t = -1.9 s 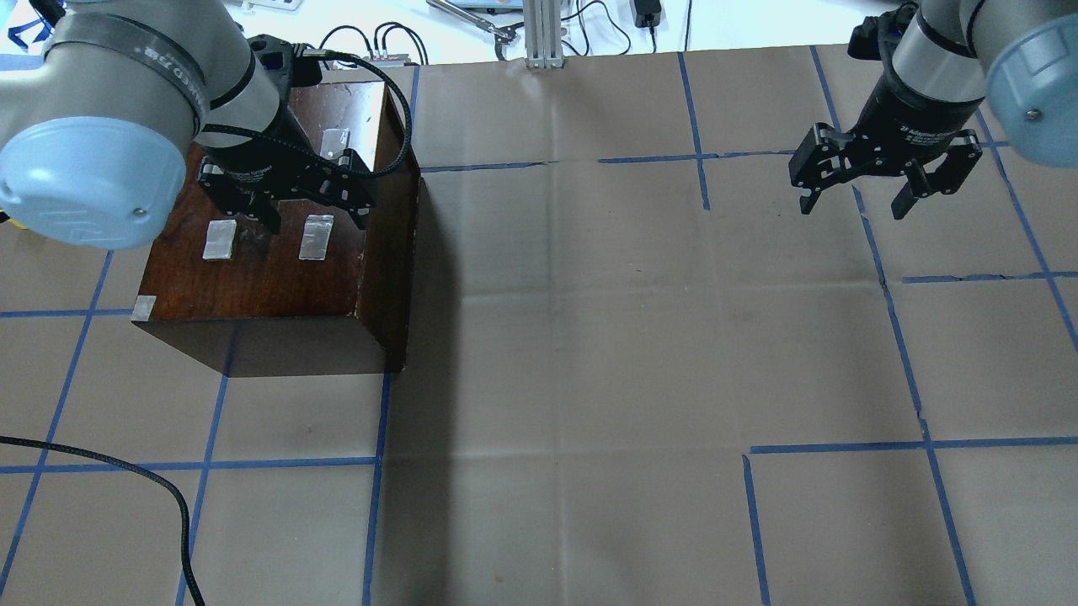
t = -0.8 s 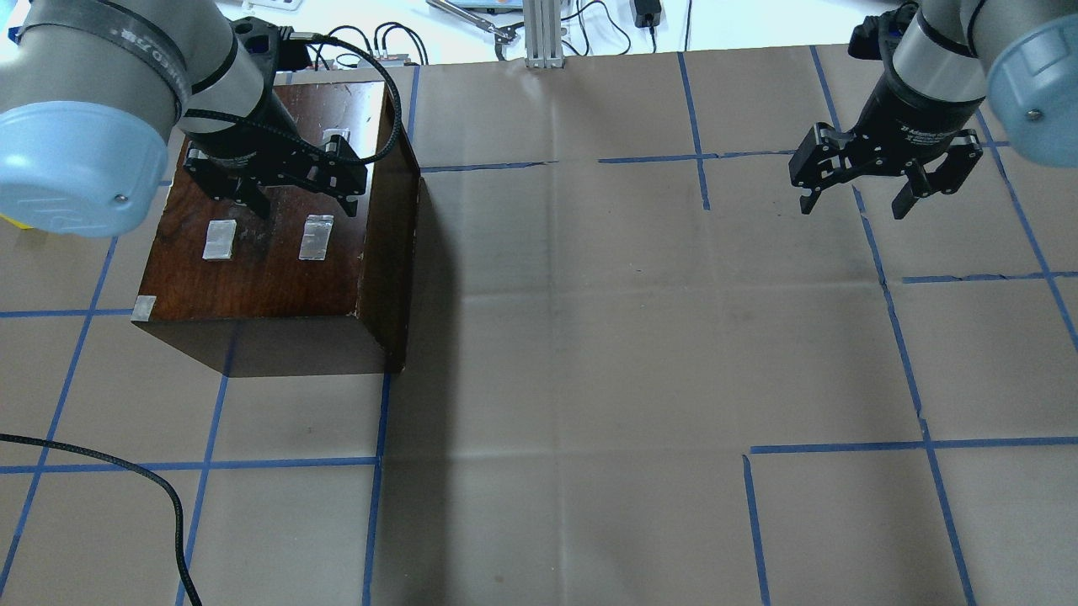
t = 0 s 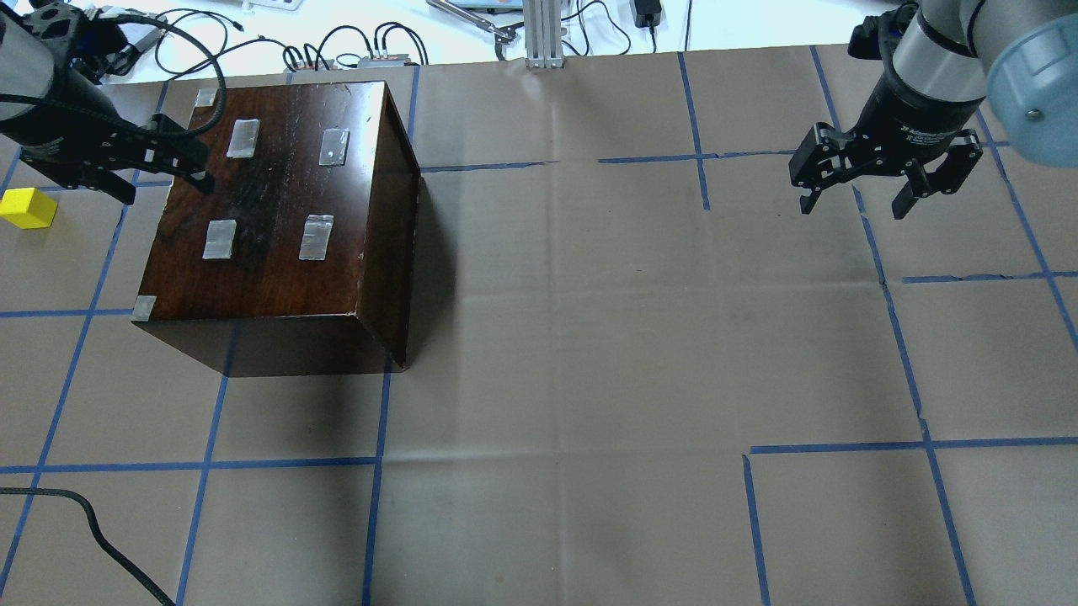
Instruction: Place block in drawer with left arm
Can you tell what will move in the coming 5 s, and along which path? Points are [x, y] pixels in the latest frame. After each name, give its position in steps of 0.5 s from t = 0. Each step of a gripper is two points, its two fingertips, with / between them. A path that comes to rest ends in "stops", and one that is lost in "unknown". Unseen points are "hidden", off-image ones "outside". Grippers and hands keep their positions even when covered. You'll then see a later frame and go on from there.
robot's left gripper: [136, 197]/[209, 187] [63, 211]/[128, 203] [53, 220]/[106, 205] [74, 227]/[121, 210] [97, 228]/[143, 212] [109, 228]/[153, 213] [127, 223]/[171, 210] [128, 223]/[171, 209] [139, 226]/[180, 212] stops

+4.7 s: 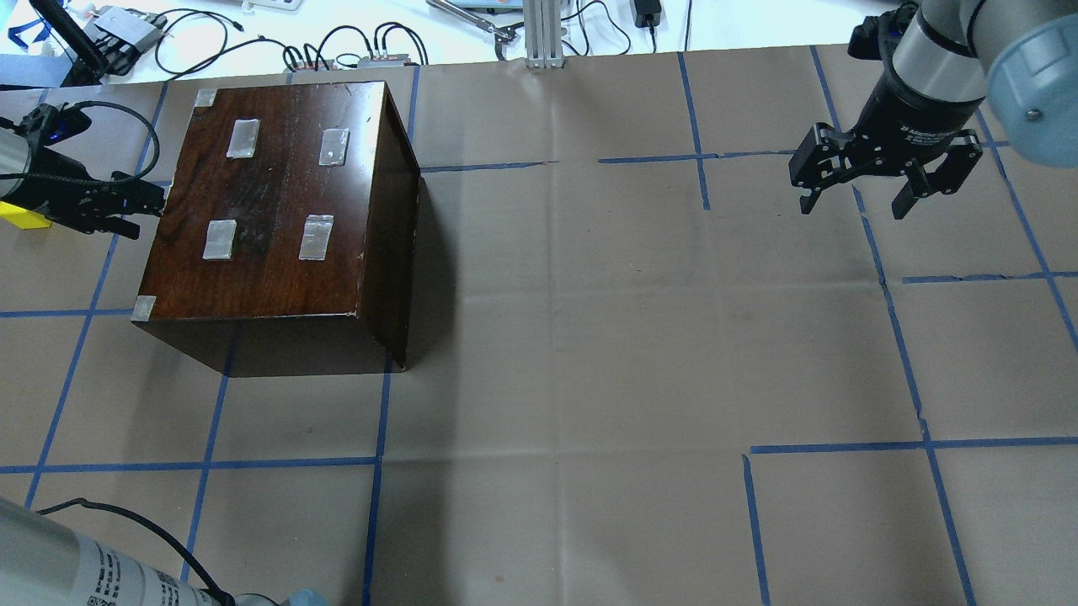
light wooden drawer: hidden hidden [237, 219] [229, 220] [218, 222] [206, 225] [194, 226] [183, 227] [173, 228] [164, 229] [155, 231]
robot's left gripper: [142, 231]/[183, 217] [137, 228]/[178, 214] [126, 230]/[167, 215] [114, 228]/[155, 212] [101, 228]/[142, 212] [88, 231]/[128, 215] [70, 235]/[114, 220] [57, 235]/[103, 222] [39, 235]/[86, 221] [31, 237]/[80, 224] [8, 232]/[58, 219]

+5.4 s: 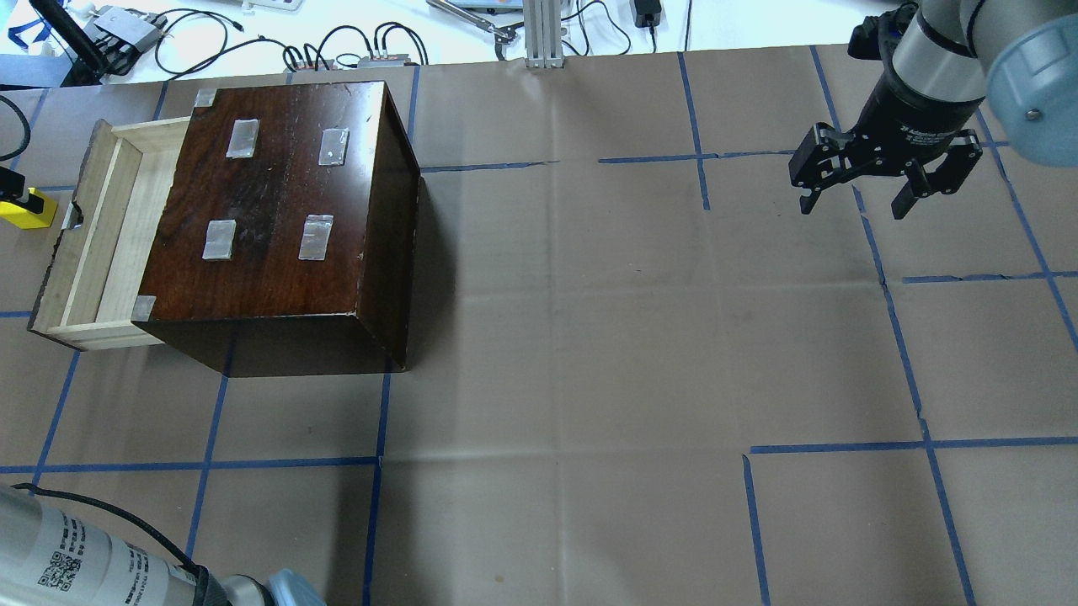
robot's left gripper: outside/[40, 206] outside/[7, 178] outside outside outside/[11, 185] outside/[34, 205] [5, 218]/[38, 213] [1, 210]/[28, 206] outside outside outside

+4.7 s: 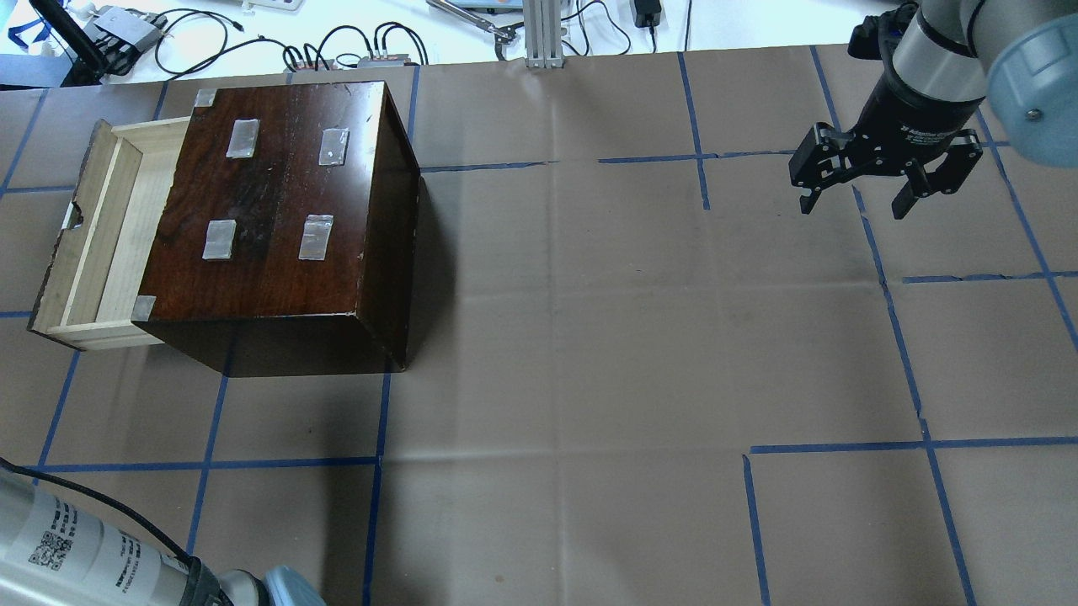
yellow block: hidden [27, 182] [93, 192] [127, 216] [129, 237] [130, 246] stops
robot's left gripper: outside outside/[32, 190] [73, 203]/[111, 195] [114, 226]/[149, 218] [96, 215]/[147, 205] [50, 194]/[119, 182] [89, 186]/[165, 167] [177, 193]/[257, 169] [249, 210]/[332, 190] [258, 223]/[342, 207] [258, 227]/[341, 217]

